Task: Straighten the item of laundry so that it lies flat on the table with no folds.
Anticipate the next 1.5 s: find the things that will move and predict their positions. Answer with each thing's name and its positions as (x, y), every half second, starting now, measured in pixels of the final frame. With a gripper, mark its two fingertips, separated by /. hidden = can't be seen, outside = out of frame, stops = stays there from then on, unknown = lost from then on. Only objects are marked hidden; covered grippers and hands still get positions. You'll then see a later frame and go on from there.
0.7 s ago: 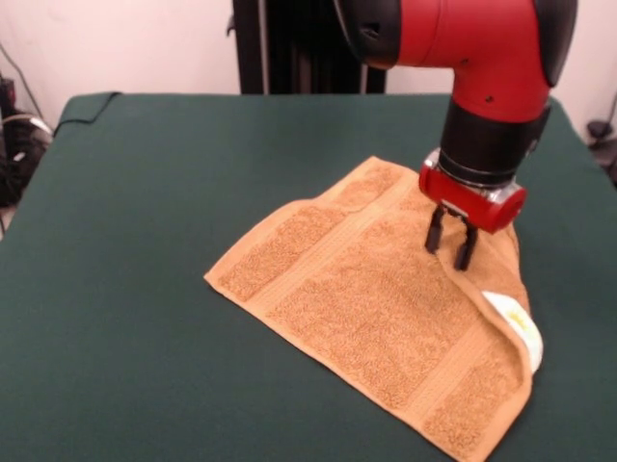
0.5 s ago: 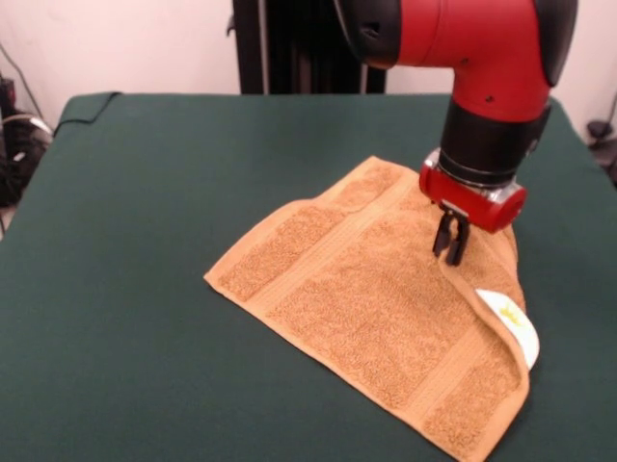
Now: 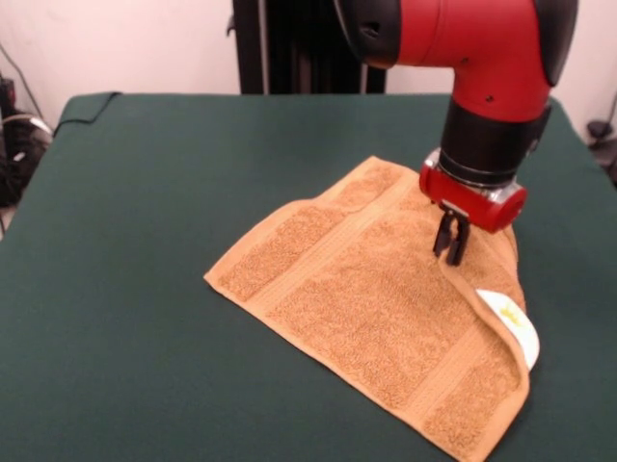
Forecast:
gripper: (443, 261)/(443, 261) (446, 263)/(446, 263) (461, 263)/(461, 263) (478, 265)/(478, 265)

